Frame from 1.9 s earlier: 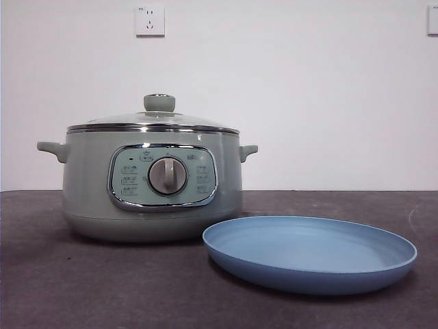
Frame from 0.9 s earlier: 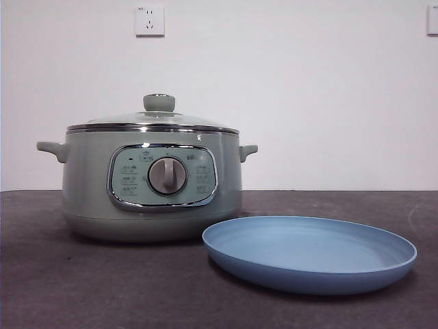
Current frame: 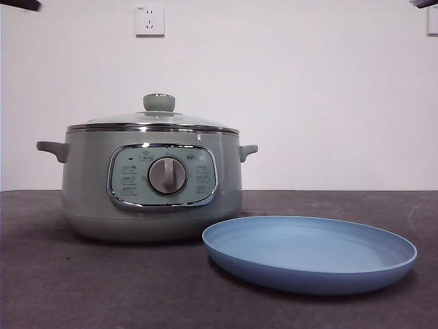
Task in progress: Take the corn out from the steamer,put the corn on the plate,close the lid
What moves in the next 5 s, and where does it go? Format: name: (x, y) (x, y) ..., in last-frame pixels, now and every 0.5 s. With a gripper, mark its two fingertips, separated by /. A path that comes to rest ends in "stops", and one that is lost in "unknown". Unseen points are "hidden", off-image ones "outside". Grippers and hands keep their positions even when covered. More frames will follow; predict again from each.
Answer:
glass lid with knob: (153, 117) (153, 117) (153, 117) (153, 117) (153, 117) (153, 117) (153, 111) (144, 60) hidden hidden hidden
left gripper: (38, 9)/(40, 5) (109, 45)/(125, 38) (138, 88)/(179, 77) (143, 104)/(182, 98) (145, 106)/(177, 103) (145, 107)/(174, 105) (144, 97)/(171, 96) (132, 41)/(161, 37) outside outside outside
right gripper: (411, 2)/(417, 7) (411, 3)/(418, 8) (411, 3)/(418, 8) (411, 3)/(418, 8) (411, 3)/(418, 8) (411, 3)/(418, 8) (411, 3)/(418, 8) (401, 3)/(407, 8) (271, 1)/(308, 37) (165, 34)/(221, 75) (123, 107)/(183, 128)

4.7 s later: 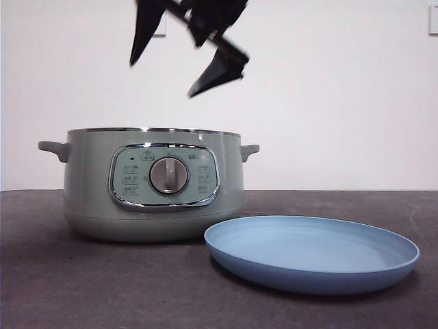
glass lid with knob: hidden hidden hidden hidden hidden hidden hidden (92, 6) (135, 58) (154, 101) (156, 109)
yellow corn cob: hidden hidden hidden hidden (268, 10) (348, 66) (325, 181) (315, 241) stops
left gripper: outside outside outside outside outside outside outside outside (125, 34)/(156, 30) (146, 84)/(174, 81) (148, 97)/(175, 95)
right gripper: (131, 65)/(190, 96) (115, 143)/(176, 155) (130, 158)/(166, 165) (133, 158)/(158, 164) outside (318, 64)/(356, 51) (297, 173)/(330, 168) (281, 208)/(333, 220) (314, 55)/(390, 99) outside outside

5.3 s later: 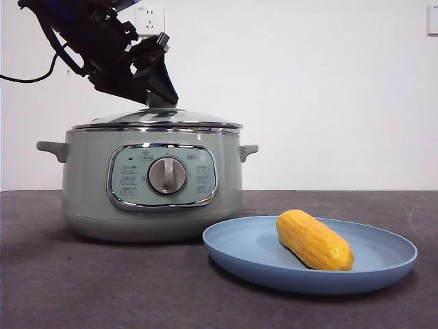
left gripper: (149, 104)/(176, 102) (145, 105)/(173, 105) (144, 106)/(171, 106) (139, 98)/(173, 95) (123, 73)/(165, 64) (61, 18)/(97, 8) outside outside outside outside outside

